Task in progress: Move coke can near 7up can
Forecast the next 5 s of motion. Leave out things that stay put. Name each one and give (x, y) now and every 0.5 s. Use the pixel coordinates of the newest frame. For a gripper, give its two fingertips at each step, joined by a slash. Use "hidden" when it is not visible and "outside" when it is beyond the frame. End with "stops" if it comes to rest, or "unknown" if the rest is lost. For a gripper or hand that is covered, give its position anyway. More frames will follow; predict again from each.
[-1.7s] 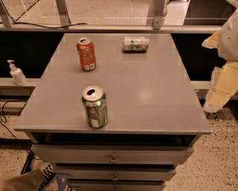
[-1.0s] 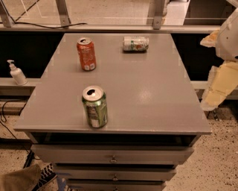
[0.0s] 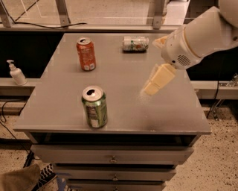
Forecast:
red coke can: (87, 54) (87, 54) (87, 54) (87, 54) (87, 54) (87, 54) (87, 54) (85, 54) (81, 55) (89, 56) (108, 56)
robot gripper with yellow fingers: (144, 94)/(153, 43) (119, 93)/(133, 47) (109, 91)/(126, 47) (107, 89)/(126, 45) (99, 82)/(120, 42) (88, 74)/(113, 41) (77, 73)/(104, 43) (71, 70)/(94, 46) (70, 61)/(84, 47) (79, 61)/(92, 48) (99, 61)/(112, 47)

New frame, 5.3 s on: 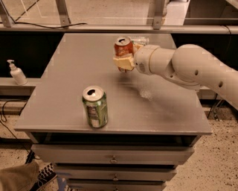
red coke can: (124, 54) (125, 54) (138, 48) (152, 41) (161, 39) (166, 38) (163, 39) (163, 42) (162, 43) stops
robot gripper with yellow fingers: (115, 60)/(129, 46) (115, 60)/(129, 46) (127, 53)/(142, 39) (142, 46)/(158, 33) (150, 42)/(166, 33) (155, 41)/(171, 33) (153, 42)/(168, 34) (153, 45)/(168, 37) (152, 45)/(167, 37) stops

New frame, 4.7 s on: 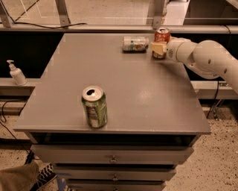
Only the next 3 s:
robot gripper with yellow fingers: (151, 45)/(166, 38) (151, 45)/(166, 37) (148, 47)/(167, 37) (144, 49)/(169, 37) (140, 52)/(171, 36) (152, 43)/(193, 22) (168, 30)/(219, 1)

